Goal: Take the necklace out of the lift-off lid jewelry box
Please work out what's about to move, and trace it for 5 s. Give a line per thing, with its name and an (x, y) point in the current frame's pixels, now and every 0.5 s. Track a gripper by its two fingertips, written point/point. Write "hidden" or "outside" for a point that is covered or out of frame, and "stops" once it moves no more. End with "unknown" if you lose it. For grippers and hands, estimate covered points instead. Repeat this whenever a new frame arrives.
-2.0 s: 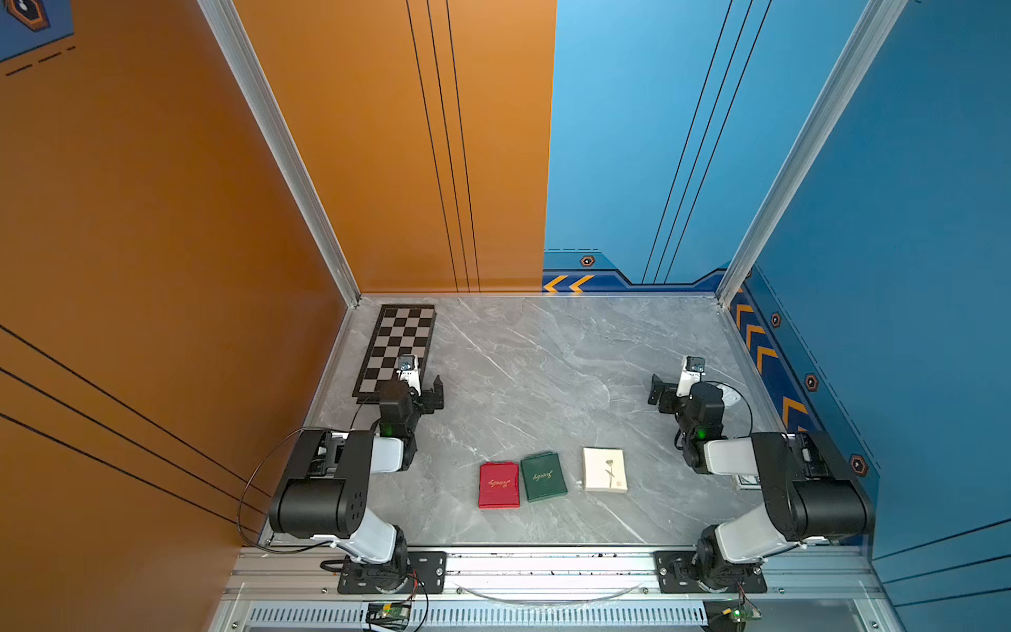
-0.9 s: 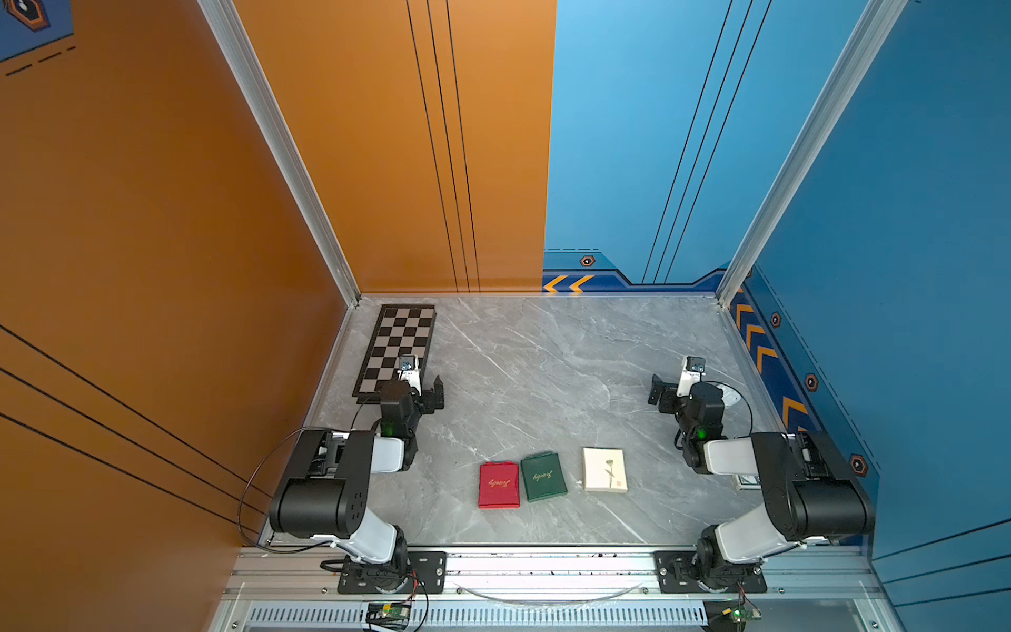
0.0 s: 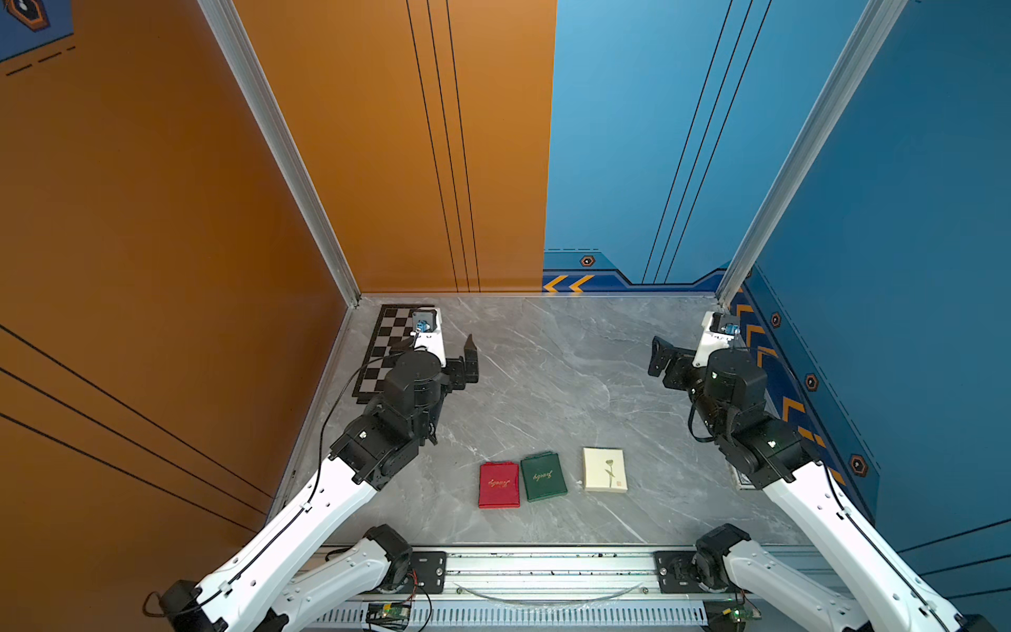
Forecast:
cream box lid with flower print: (605, 469) (605, 469) (605, 469) (605, 469) (605, 469) (605, 469) (605, 461) (597, 427) (591, 424) (586, 422) (583, 428)
cream jewelry box base: (605, 471) (605, 471) (605, 471) (605, 471) (605, 471) (605, 471) (605, 465) (597, 430) (591, 428) (586, 425) (583, 431)
robot's left gripper: (420, 335)/(469, 337) (448, 391)/(492, 395) (453, 397)/(497, 401) (453, 397)/(497, 401) (454, 399)/(498, 402) (455, 399)/(498, 403) (458, 392)/(501, 396) (478, 396)/(516, 408) (534, 431)/(560, 465) (549, 434)/(572, 474) (554, 426)/(579, 464)
robot's right gripper: (656, 338)/(703, 346) (600, 451)/(645, 451) (589, 464)/(633, 466) (585, 470)/(624, 470) (584, 469)/(623, 469) (584, 469)/(623, 468) (587, 461)/(623, 461) (580, 431)/(613, 426) (575, 424)/(606, 414) (571, 427)/(602, 415) (565, 434)/(596, 420)

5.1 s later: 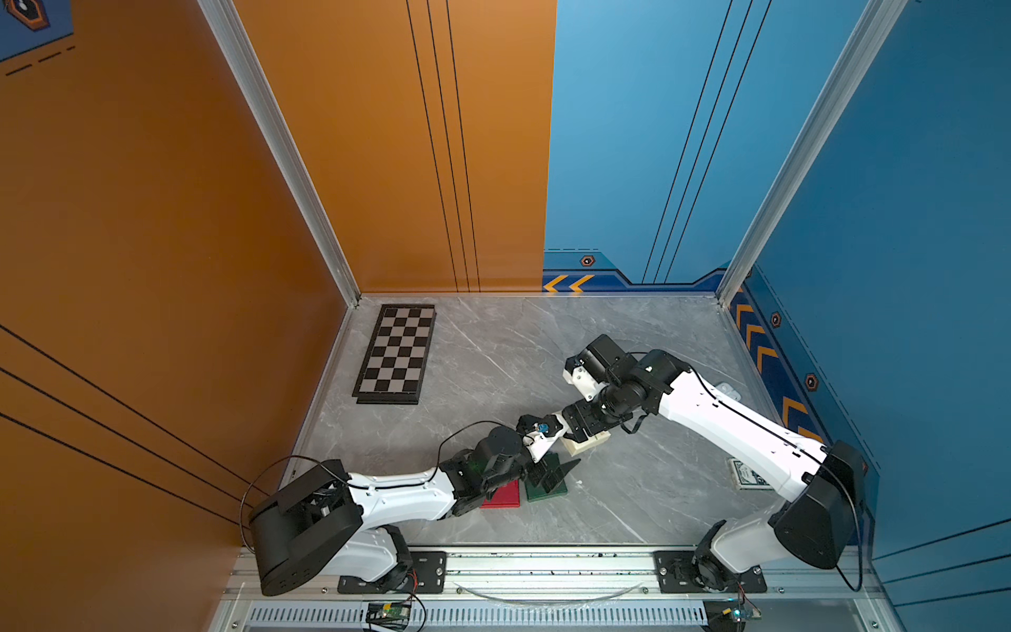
cream box lid with flower print: (583, 430) (582, 430) (581, 430) (581, 430) (581, 430) (581, 430) (581, 429) (581, 424) (581, 411) (603, 375) (622, 390)
robot's right gripper: (565, 434)/(595, 420) (564, 434)/(595, 420) (564, 435)/(594, 421) (563, 434)/(593, 420) (563, 434)/(593, 421) (563, 435)/(593, 421) (563, 435)/(593, 421) (565, 430)/(595, 418) (567, 416)/(597, 407) (590, 375)/(621, 373) (607, 390)/(638, 389)

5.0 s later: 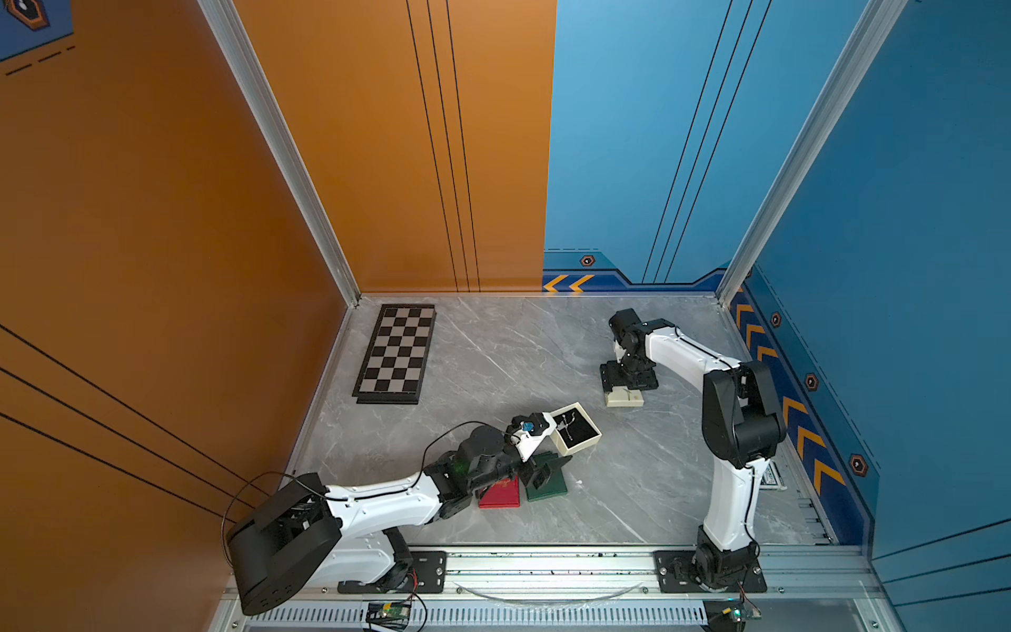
cream jewelry box base: (575, 428) (575, 428) (575, 428) (575, 428) (575, 428) (575, 428) (572, 428) (572, 420) (575, 407) (577, 400) (577, 400)
black foam insert: (575, 427) (575, 427) (575, 427) (575, 427) (575, 427) (575, 427) (573, 427) (573, 419) (575, 406) stops
thin silver necklace: (570, 423) (570, 423) (570, 423) (570, 423) (570, 423) (570, 423) (569, 422) (570, 414) (572, 401) stops
robot's left gripper: (549, 425)/(570, 457) (549, 424)/(570, 456) (549, 424)/(570, 456) (549, 424)/(570, 456) (549, 424)/(570, 457) (549, 424)/(570, 456) (549, 425)/(570, 457) (542, 420)/(569, 455) (507, 407)/(543, 430) (500, 411)/(537, 431) (499, 412)/(536, 432)
robot's right gripper: (607, 390)/(638, 389) (611, 397)/(644, 395) (610, 381)/(640, 380) (589, 389)/(606, 387) (580, 412)/(592, 410) (581, 416)/(586, 415) (584, 417)/(585, 417) (587, 403)/(587, 403) (594, 392)/(595, 391) (591, 391)/(595, 391) (579, 392)/(591, 390)

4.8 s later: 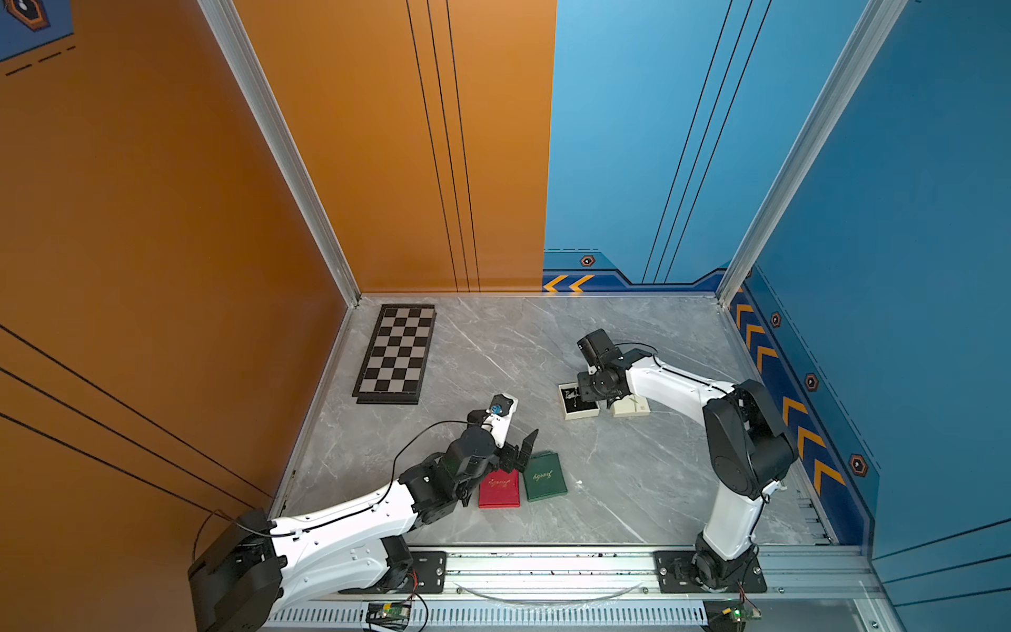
black foam insert: (577, 398) (578, 398) (578, 398) (578, 398) (577, 397) (577, 390) (573, 381) (564, 379) (549, 386) (539, 390) (536, 392)
thin silver necklace: (573, 393) (575, 393) hidden hidden hidden hidden hidden hidden hidden (537, 387) (535, 389)
robot's left gripper: (500, 411)/(537, 432) (499, 412)/(536, 433) (498, 413)/(535, 434) (498, 413)/(534, 434) (502, 413)/(535, 432) (506, 410)/(539, 430) (513, 402)/(545, 416) (530, 402)/(555, 409) (536, 403)/(556, 408) (536, 406)/(541, 407) (532, 407)/(533, 407)
robot's right gripper: (588, 391)/(596, 390) (574, 394)/(589, 391) (567, 400)/(588, 396) (565, 401)/(584, 398) (569, 400)/(576, 399) (572, 388)/(577, 387) (574, 376)/(579, 375) (557, 379)/(562, 378) (539, 385)/(545, 384) (533, 390)/(540, 388) (532, 392)/(537, 390)

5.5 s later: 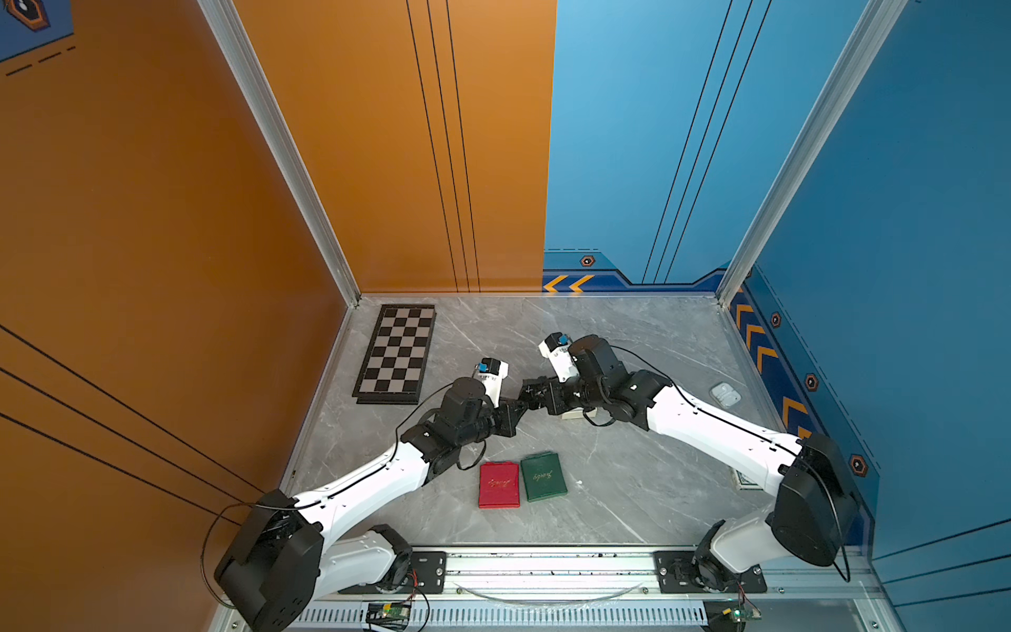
black foam insert: (534, 393) (531, 396) (531, 397) (531, 397) (531, 397) (518, 397) (518, 399) (535, 410) (543, 417) (485, 389) (457, 400)
thin silver necklace: (534, 390) (531, 393) (531, 393) (532, 395) (532, 395) (536, 395) (542, 399) (550, 377) (554, 352) (537, 352) (501, 354)
robot's left gripper: (527, 405)/(527, 405) (522, 406)/(523, 406) (521, 404)/(521, 404) (521, 404)/(521, 405) (520, 404)/(521, 405) (505, 404)/(506, 404) (504, 409)/(505, 409) (527, 425)/(528, 425) (535, 431)/(535, 431) (482, 407)/(482, 407) (456, 417)/(457, 417)
robot's right gripper: (533, 394)/(536, 393) (533, 398)/(535, 398) (533, 397)/(535, 397) (535, 398)/(536, 398) (536, 399)/(537, 399) (545, 398)/(547, 398) (549, 397)/(550, 397) (550, 364)/(552, 364) (556, 340)/(558, 340) (538, 341)/(540, 341) (501, 341)/(502, 342)

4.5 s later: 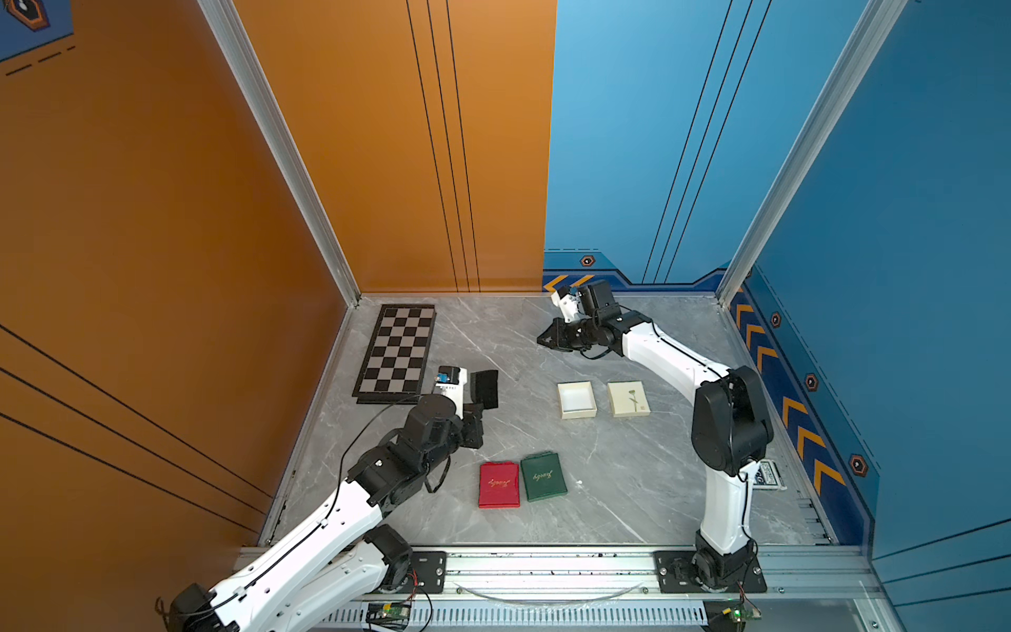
black foam insert: (485, 389) (457, 400) (455, 402) (454, 404) (460, 403) (497, 383) (537, 364) (565, 362) (567, 364) stops
thin silver necklace: (537, 352) (501, 354) (505, 343) stops
robot's left gripper: (482, 407)/(482, 407) (456, 417)/(457, 417) (454, 420)/(455, 420) (453, 422)/(454, 422) (456, 422)/(457, 422) (497, 401)/(498, 401) (535, 377)/(535, 377) (564, 378)/(564, 378) (568, 383)/(569, 383) stops
robot's right gripper: (538, 341)/(540, 341) (501, 341)/(502, 342) (501, 329)/(502, 329) (508, 325)/(512, 327) (514, 320)/(521, 325) (545, 323)/(554, 328) (563, 356)/(575, 362) (563, 371)/(574, 376) stops

